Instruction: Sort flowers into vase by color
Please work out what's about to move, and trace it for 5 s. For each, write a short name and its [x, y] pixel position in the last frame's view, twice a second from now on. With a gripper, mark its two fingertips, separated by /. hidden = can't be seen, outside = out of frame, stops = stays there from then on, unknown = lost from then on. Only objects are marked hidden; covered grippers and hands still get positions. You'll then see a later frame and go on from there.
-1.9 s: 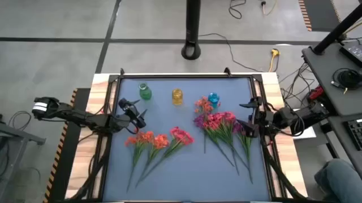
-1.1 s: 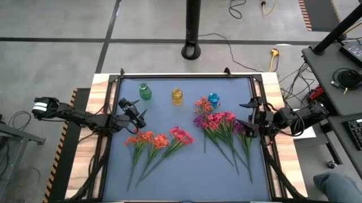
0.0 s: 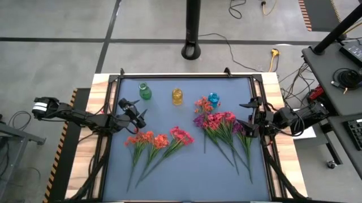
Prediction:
orange flower bunch: [139, 151] [139, 151] [139, 151] [139, 151] [139, 151] [139, 151] [139, 151] [139, 151] [139, 151] [139, 148] [148, 129]
robot's left gripper: [140, 101]/[147, 109] [140, 101]/[147, 109] [144, 102]/[151, 109] [159, 104]/[158, 112] [149, 119]/[157, 127] [133, 140]/[143, 146] [130, 153]/[140, 159] [133, 157]/[141, 162] [134, 157]/[137, 158] [133, 153]/[134, 153] [144, 139]/[144, 139]
robot's right gripper: [233, 122]/[235, 108] [233, 122]/[235, 108] [233, 122]/[235, 108] [235, 115]/[234, 106] [226, 113]/[228, 104] [216, 117]/[220, 106] [213, 118]/[218, 107] [211, 121]/[215, 110] stops

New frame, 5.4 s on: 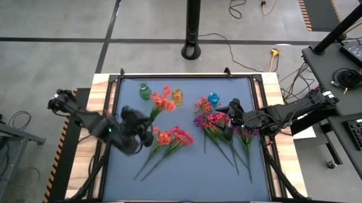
orange flower bunch: [157, 112] [170, 99] [149, 75] [138, 60] [137, 60] [138, 62] [140, 67] [143, 70] stops
robot's left gripper: [154, 118]/[154, 118] [166, 101]/[167, 102] [151, 80]/[151, 80] [139, 66]/[139, 66] [141, 69]/[141, 69] [139, 71]/[140, 71] [139, 73]/[142, 76] [136, 81]/[140, 84] [142, 96]/[146, 101] [150, 118]/[153, 123] [158, 134]/[161, 141]
robot's right gripper: [211, 122]/[215, 110] [210, 124]/[214, 112] [203, 125]/[208, 113] [202, 124]/[206, 113] [202, 124]/[206, 112] [202, 124]/[206, 112] [202, 124]/[206, 113] [202, 124]/[207, 113] [203, 128]/[206, 116] [201, 134]/[204, 123] [197, 142]/[201, 132]

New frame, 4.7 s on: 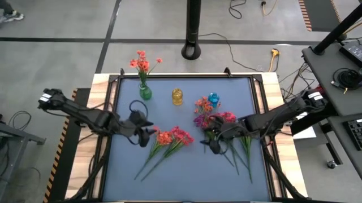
pink flower bunch: [227, 133] [227, 133] [227, 133] [227, 133] [227, 133] [227, 133] [225, 133] [221, 131] [217, 125] [219, 131] [219, 133]
reddish-pink flower bunch: [221, 133] [221, 133] [221, 133] [221, 133] [221, 133] [221, 133] [221, 132] [219, 130] [217, 124] [218, 130] [219, 131]
robot's left gripper: [154, 125]/[157, 131] [156, 136]/[159, 143] [154, 137]/[158, 144] [160, 130]/[162, 138] [154, 115]/[157, 122] [146, 110]/[150, 116] [146, 107]/[150, 112] stops
robot's right gripper: [200, 142]/[203, 131] [198, 139]/[203, 130] [214, 138]/[220, 130] [220, 140]/[227, 132] [224, 143]/[230, 135] [223, 141]/[228, 135] [224, 139]/[225, 137] [224, 137]/[224, 136] [223, 132]/[224, 132] [223, 137]/[225, 134] [219, 140]/[224, 133]

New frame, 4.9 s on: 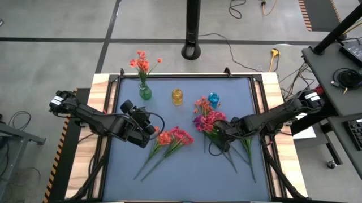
pink flower bunch: [219, 133] [219, 133] [219, 132] [215, 128] [206, 116] [204, 97] [214, 78] [224, 70] [227, 68] [228, 67] [224, 69]
robot's left gripper: [146, 107]/[150, 112] [146, 107]/[150, 112] [146, 107]/[150, 112] [146, 107]/[150, 112] [154, 120]/[156, 126] [167, 131]/[167, 138] [158, 117]/[160, 124] [155, 111]/[158, 117] stops
robot's right gripper: [220, 140]/[224, 133] [218, 140]/[221, 134] [219, 136]/[219, 136] [220, 130]/[220, 130] [207, 123]/[207, 123] [198, 104]/[198, 104] [209, 85]/[209, 85] [223, 76]/[223, 76] [227, 75]/[227, 75] [224, 74]/[224, 74] [220, 76]/[220, 76]

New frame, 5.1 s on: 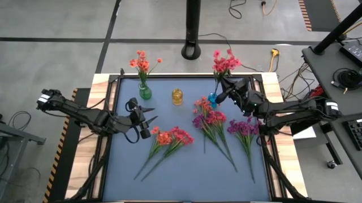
robot's left gripper: [155, 109]/[157, 116] [155, 109]/[157, 116] [157, 113]/[160, 118] [165, 116]/[168, 121] [166, 129]/[169, 134] [155, 137]/[158, 143] [146, 139]/[150, 147] [152, 142]/[156, 150] [154, 136]/[158, 144] [156, 130]/[160, 138] [157, 128]/[161, 136]
robot's right gripper: [220, 77]/[221, 76] [218, 84]/[223, 81] [221, 106]/[226, 101] [215, 122]/[218, 116] [210, 137]/[213, 130] [213, 140]/[215, 133] [211, 139]/[213, 130] [209, 140]/[212, 131] [211, 143]/[215, 136] [211, 142]/[215, 136] [214, 139]/[214, 138]

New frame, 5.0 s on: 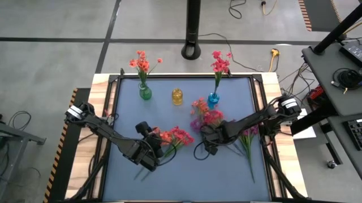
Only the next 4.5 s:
purple flower bunch: [208, 134] [205, 127] [197, 108] [193, 81] [187, 69] [185, 71] [184, 75] [183, 79] stops
robot's left gripper: [157, 128]/[161, 136] [156, 130]/[159, 138] [153, 128]/[157, 137] [143, 115]/[148, 122] [141, 114]/[147, 122] [141, 114]/[147, 122] [141, 114]/[147, 122] [141, 114]/[147, 122] [140, 120]/[145, 128] [149, 139]/[153, 148]
robot's right gripper: [214, 139]/[214, 138] [212, 136]/[212, 136] [195, 117]/[195, 116] [187, 87]/[187, 86] [180, 77]/[181, 76] [179, 77]/[179, 76] [178, 79]/[179, 78] [176, 84]/[179, 79] [178, 89]/[183, 82] [185, 101]/[190, 93]

